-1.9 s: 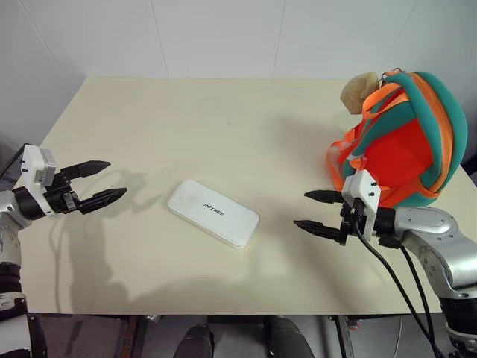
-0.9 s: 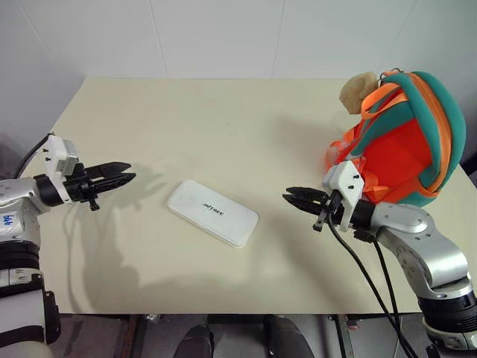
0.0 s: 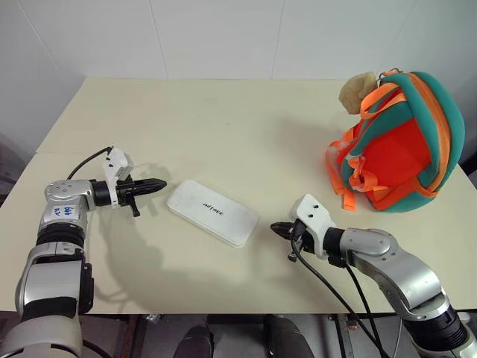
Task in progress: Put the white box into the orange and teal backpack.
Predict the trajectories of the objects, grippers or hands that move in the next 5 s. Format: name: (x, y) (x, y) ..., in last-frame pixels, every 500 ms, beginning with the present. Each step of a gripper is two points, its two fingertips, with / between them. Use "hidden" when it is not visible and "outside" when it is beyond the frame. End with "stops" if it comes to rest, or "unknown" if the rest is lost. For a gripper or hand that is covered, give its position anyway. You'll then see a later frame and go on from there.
white plastic box: (213, 213) (216, 214) (220, 216) (227, 220) (231, 222) (231, 222) (233, 222) (234, 226) stops
left gripper: (166, 182)/(167, 184) (176, 191)/(177, 193) (181, 194)/(181, 196) (185, 201)/(184, 203) (185, 206)/(185, 209) (187, 205)/(186, 208) (188, 209)/(187, 212) (187, 226)/(186, 229) (186, 231)/(186, 234) (186, 233)/(186, 235) (162, 191)/(175, 205)
right gripper: (271, 225)/(270, 227) (263, 233)/(263, 235) (257, 228)/(257, 230) (255, 226)/(255, 228) (264, 225)/(264, 228) (275, 233)/(275, 236) (277, 237)/(277, 239) (281, 231)/(281, 233) (282, 230)/(282, 233) (285, 232)/(285, 234) (303, 210)/(295, 225)

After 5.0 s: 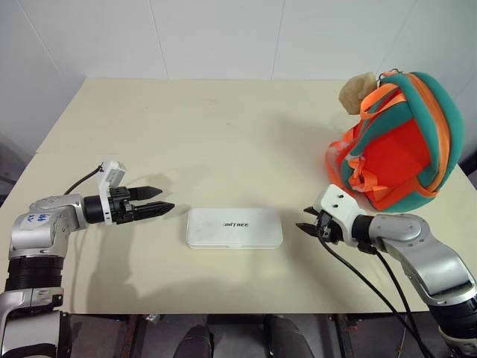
white plastic box: (235, 227) (235, 227) (235, 227) (236, 227) (237, 227) (239, 226) (240, 224) (241, 222) (230, 198) (227, 180) (229, 186)
orange and teal backpack: (404, 143) (404, 143) (404, 143) (405, 144) (407, 145) (409, 146) (410, 146) (411, 147) (411, 147) (413, 147) (409, 145)
left gripper: (162, 191)/(175, 205) (158, 194)/(171, 206) (163, 208)/(174, 212) (177, 216)/(188, 214) (189, 222)/(200, 217) (200, 226)/(211, 218) (208, 224)/(217, 218) (214, 223)/(221, 217) (204, 201)/(211, 194) (199, 186)/(206, 179) (202, 192)/(209, 185)
right gripper: (303, 210)/(295, 225) (306, 202)/(293, 225) (302, 200)/(289, 225) (297, 199)/(284, 224) (295, 200)/(284, 224) (295, 200)/(284, 225) (295, 200)/(285, 225) (296, 200)/(286, 225) (300, 189)/(283, 213) (344, 161)/(317, 175) (385, 147)/(352, 155)

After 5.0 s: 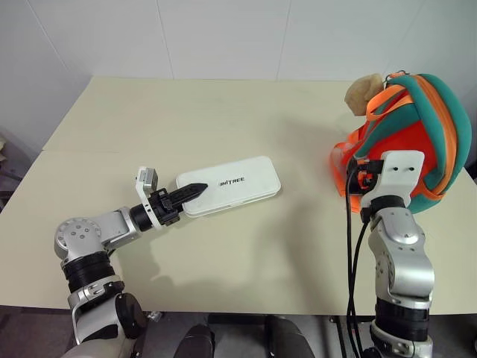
white plastic box: (229, 186) (226, 185) (215, 183) (208, 180) (181, 175) (175, 171) (166, 165) (160, 156) (155, 147) (132, 128) (142, 132)
orange and teal backpack: (409, 145) (407, 143) (401, 142) (398, 140) (385, 135) (340, 148) (301, 165) (296, 176) (292, 186) (291, 185) (289, 183)
beige plush zipper pom-pom: (364, 95) (363, 93) (358, 92) (355, 92) (329, 95) (268, 122) (219, 159) (224, 187) (228, 213) (224, 209) (221, 206)
left gripper: (202, 192)/(209, 185) (199, 190)/(205, 184) (189, 189)/(195, 182) (181, 185)/(186, 178) (159, 179)/(163, 172) (153, 174)/(157, 168) (145, 168)/(148, 161) (138, 160)/(141, 153) (132, 153)/(135, 146) (105, 142)/(107, 137) (109, 141)/(115, 144)
right gripper: (385, 147)/(352, 155) (383, 136)/(349, 140) (380, 125)/(347, 132) (367, 120)/(347, 122) (328, 118)/(316, 120) (282, 152)/(275, 155) (257, 190)/(253, 194) (276, 213)/(273, 218) (292, 235)/(290, 240) (284, 232)/(282, 237) (280, 230)/(278, 234)

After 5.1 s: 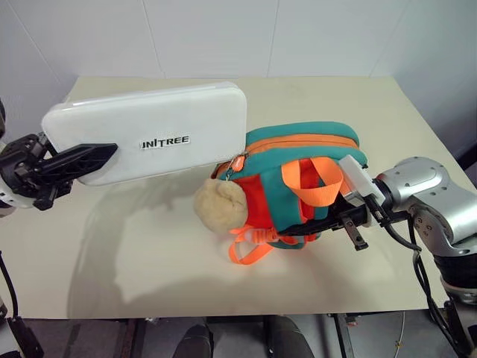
white plastic box: (146, 134) (138, 158) (137, 174) (154, 173) (171, 172) (192, 174) (225, 176) (259, 179) hidden hidden hidden
orange and teal backpack: (288, 183) (289, 182) (290, 181) (294, 182) (297, 183) (297, 183) (289, 179) (288, 178) (289, 178) (283, 180) (271, 181)
beige plush zipper pom-pom: (221, 206) (221, 206) (222, 205) (223, 207) (223, 209) (220, 211) (209, 207) (212, 200) (210, 197) (204, 199) (200, 203)
left gripper: (112, 142)/(118, 146) (107, 161)/(113, 168) (108, 174)/(113, 182) (125, 169)/(130, 180) (142, 164)/(147, 179) (161, 163)/(166, 181) (193, 163)/(196, 181) (238, 167)/(241, 184) (256, 173)/(258, 188) (250, 163)/(253, 190) (221, 155)/(224, 186)
right gripper: (279, 229)/(277, 233) (279, 228)/(276, 232) (278, 226)/(276, 230) (277, 225)/(274, 230) (276, 225)/(273, 229) (274, 224)/(272, 229) (271, 222)/(268, 226) (267, 220)/(265, 225) (266, 219)/(263, 223) stops

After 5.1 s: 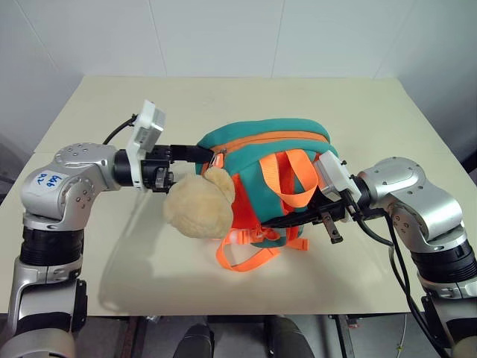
orange and teal backpack: (268, 181) (264, 181) (264, 181) (262, 181) (260, 181) (258, 179) (256, 176) (246, 166) (244, 169) (244, 171) (246, 173)
beige plush zipper pom-pom: (199, 204) (189, 206) (190, 208) (192, 213) (200, 218) (182, 198) (160, 173) (140, 180) (139, 196) (147, 207) (153, 207)
left gripper: (215, 154)/(218, 185) (180, 139)/(185, 170) (186, 153)/(192, 195) (200, 181)/(210, 222) (207, 203)/(214, 229) (187, 185)/(194, 205) (165, 160)/(171, 177) (145, 168)/(150, 183) (145, 183)/(148, 197) (153, 195)/(155, 209) (155, 193)/(160, 212)
right gripper: (262, 220)/(260, 225) (262, 222)/(259, 227) (261, 222)/(259, 227) (260, 222)/(258, 227) (258, 219)/(256, 224) (256, 214)/(253, 218) (253, 208)/(250, 212) (251, 187)/(249, 191) (251, 194)/(249, 197) (250, 198)/(248, 202) (252, 205)/(248, 211)

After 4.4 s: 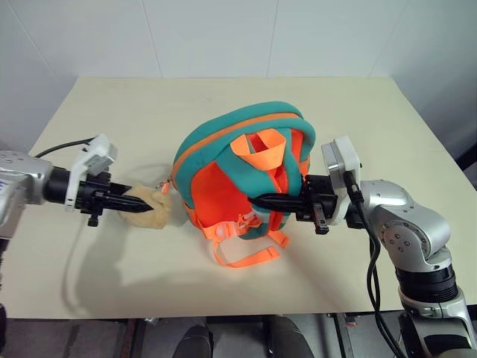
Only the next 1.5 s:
beige plush zipper pom-pom: (145, 207) (151, 207) (158, 208) (163, 209)
left gripper: (152, 195)/(154, 209) (155, 194)/(159, 211) (157, 192)/(164, 214) (164, 190)/(168, 216)
right gripper: (250, 196)/(247, 200) (251, 204)/(248, 209) (253, 211)/(249, 219) (259, 202)/(251, 230)

